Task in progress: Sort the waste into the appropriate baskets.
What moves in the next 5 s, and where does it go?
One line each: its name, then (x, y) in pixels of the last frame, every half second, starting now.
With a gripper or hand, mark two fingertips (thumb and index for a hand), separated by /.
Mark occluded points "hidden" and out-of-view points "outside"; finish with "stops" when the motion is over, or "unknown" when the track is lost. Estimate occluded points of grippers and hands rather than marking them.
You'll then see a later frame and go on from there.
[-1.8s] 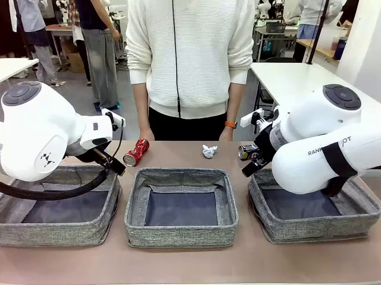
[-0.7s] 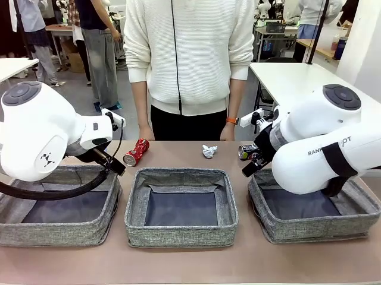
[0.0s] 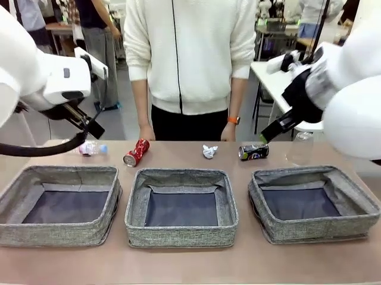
hand on the right: (222, 143)/(226, 150) (223, 145)/(227, 152) (222, 145)/(226, 152) (224, 140)/(227, 147) (246, 128)/(254, 134) (270, 121)/(290, 128) (270, 121)/(290, 129) (270, 121)/(290, 129) (268, 121)/(288, 129) (270, 121)/(289, 129) (271, 120)/(291, 128)
robot's left gripper: (99, 137)/(75, 119) (82, 119)/(68, 117) outside outside outside outside stops
robot's right gripper: (288, 125)/(263, 138) (305, 112)/(285, 108) outside outside outside outside outside (291, 150)/(295, 150) (315, 127)/(318, 137) (325, 112)/(331, 124) (358, 101)/(360, 111)

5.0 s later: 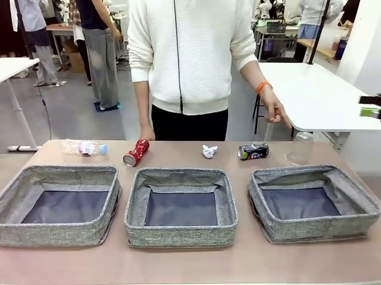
clear plastic cup: (300, 148) (300, 148) (300, 148) (297, 147) (293, 145) (292, 146) (295, 143) (308, 130) (334, 118) (366, 112) (364, 113)
hand on the right: (271, 120)/(291, 128) (269, 119)/(289, 128) (269, 120)/(288, 129) (268, 120)/(287, 129) (267, 121)/(286, 130) (267, 121)/(285, 131) (267, 121)/(286, 131) (265, 119)/(278, 128) (251, 127)/(259, 135) (226, 145)/(230, 152) (219, 146)/(224, 153)
robot's right gripper: (358, 101)/(360, 111) (350, 117)/(348, 125) (319, 130)/(317, 138) (300, 137)/(300, 147) (293, 139)/(292, 149) (287, 145)/(287, 146) (292, 141)/(291, 144) (294, 139)/(294, 139) (335, 112)/(335, 112) (367, 116)/(367, 116) (367, 117)/(367, 117)

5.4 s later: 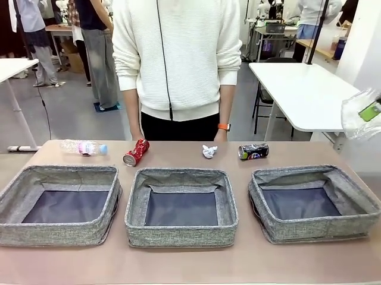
clear plastic cup: (363, 114) (270, 98) (210, 69) (202, 50) (201, 50) (201, 50) (201, 50) (201, 50) (201, 50) (158, 84) (115, 117)
hand on the left: (145, 148)/(141, 155) (146, 148)/(141, 154) (155, 147)/(150, 153) (160, 146)/(155, 153) (160, 146)/(155, 153) (158, 146)/(153, 153) (161, 139)/(158, 145) (148, 131)/(139, 139) (102, 141)/(74, 154) stops
hand on the right: (214, 148)/(218, 154) (215, 147)/(219, 153) (221, 147)/(226, 153) stops
robot's right gripper: (360, 116)/(360, 116) (260, 87)/(260, 87) (200, 76)/(199, 76) (194, 47)/(193, 46) (194, 50)/(194, 50) (195, 50)/(194, 50) (195, 50)/(194, 50) (195, 50)/(194, 50) (195, 50)/(194, 50) (180, 66)/(179, 66) (86, 136)/(85, 136)

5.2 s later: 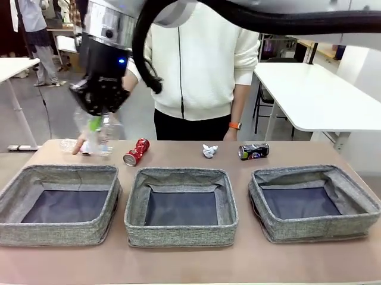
clear plastic cup: (98, 131) (67, 142) (70, 161) (59, 204) stops
hand on the left: (102, 141)/(74, 154) (102, 141)/(74, 154) (103, 141)/(74, 154) (110, 141)/(84, 154) (141, 138)/(130, 146) (158, 137)/(155, 143) (155, 141)/(151, 147) (151, 145)/(147, 151) (152, 147)/(147, 153) (154, 147)/(149, 153) (159, 131)/(158, 138)
hand on the right: (223, 146)/(227, 153) (223, 146)/(228, 153) (224, 147)/(229, 153) (223, 147)/(227, 153) (218, 147)/(222, 153) (214, 147)/(218, 153) (214, 147)/(218, 153) (214, 147)/(218, 153) (216, 147)/(220, 153) (219, 146)/(223, 153) (220, 147)/(224, 153)
robot's left gripper: outside outside outside outside outside outside outside (3, 130)/(17, 149) (14, 115)/(26, 139) (12, 120)/(24, 142) (12, 120)/(24, 142)
robot's right gripper: (93, 129)/(92, 129) (63, 145)/(63, 145) (79, 143)/(54, 148) (75, 142)/(51, 145) (111, 118)/(82, 99) (243, 107)/(226, 72) (250, 120)/(231, 87) (336, 114)/(338, 73) (358, 136)/(363, 92) stops

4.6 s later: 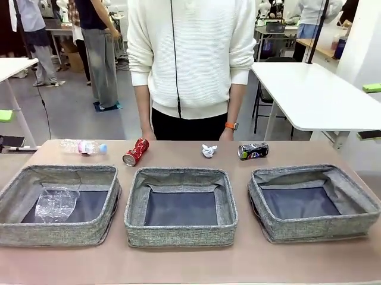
hand on the left: (155, 147)/(149, 153) (160, 127)/(160, 135) (159, 122)/(148, 133) (158, 120)/(144, 132) stops
robot's left gripper: (12, 120)/(24, 142) (12, 120)/(24, 142) (12, 120)/(24, 142) (34, 135)/(35, 147) (102, 155)/(86, 148) (101, 146)/(78, 135) (102, 146)/(79, 135) (104, 146)/(81, 135) (110, 145)/(88, 134) (136, 137)/(117, 131) (140, 153)/(122, 149)

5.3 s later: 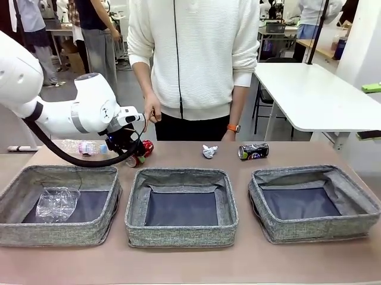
crushed red can: (139, 154) (138, 153) (136, 153) (123, 140) (114, 132) (122, 135) (153, 113) (170, 77) (165, 43) (166, 39) (166, 36)
hand on the left: (160, 121)/(145, 132) (160, 121)/(145, 132) (160, 121)/(145, 132) (157, 132)/(147, 140) (153, 142)/(147, 147) (144, 145)/(140, 151) (146, 147)/(141, 153) (150, 147)/(145, 154) (160, 147)/(155, 154) stops
hand on the right: (222, 147)/(226, 154) (222, 147)/(226, 154) (221, 147)/(226, 154) (219, 147)/(223, 154) (216, 147)/(220, 154) (212, 146)/(216, 153) (213, 148)/(217, 154) (217, 147)/(221, 153) (224, 147)/(228, 154) stops
robot's left gripper: (142, 163)/(125, 159) (137, 162)/(134, 161) (139, 163)/(134, 162) (136, 163)/(131, 162) (121, 136)/(113, 137) (126, 149)/(119, 149) (166, 127)/(157, 128) (181, 89)/(170, 90) (177, 57)/(166, 58) (179, 54)/(167, 56) (179, 54)/(168, 56)

